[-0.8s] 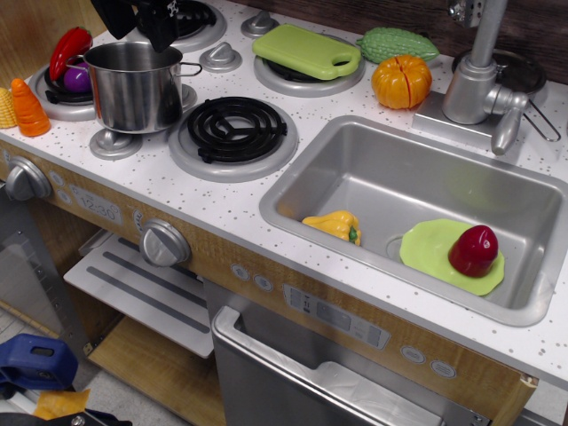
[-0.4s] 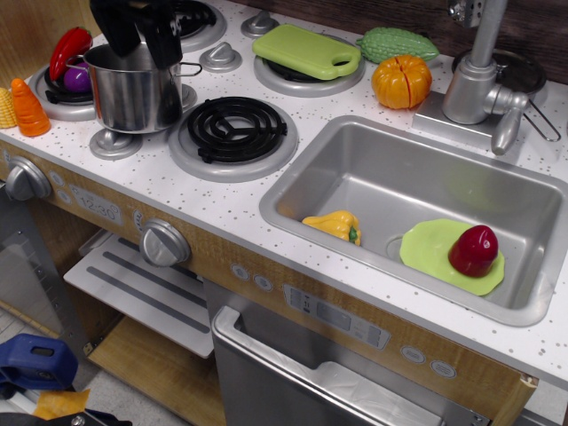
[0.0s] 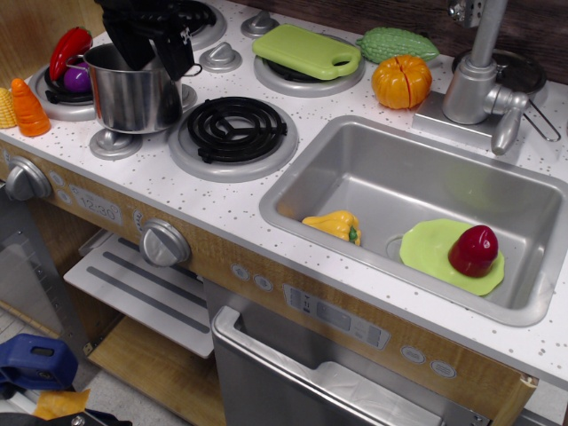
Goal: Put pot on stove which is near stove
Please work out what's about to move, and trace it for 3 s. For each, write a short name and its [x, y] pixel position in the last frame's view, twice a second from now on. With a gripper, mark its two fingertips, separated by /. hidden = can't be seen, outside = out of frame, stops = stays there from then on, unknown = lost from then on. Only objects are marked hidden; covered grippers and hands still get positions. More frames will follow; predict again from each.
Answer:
stainless steel pot: [135, 87] [135, 87] [132, 88] [126, 92] [135, 90] [149, 86] [157, 84]
black robot gripper: [136, 69]/[175, 80] [131, 75]/[171, 85] [133, 79]/[167, 89] [145, 83]/[160, 88] [159, 83]/[171, 87] [173, 81]/[185, 86] [181, 81]/[194, 85]

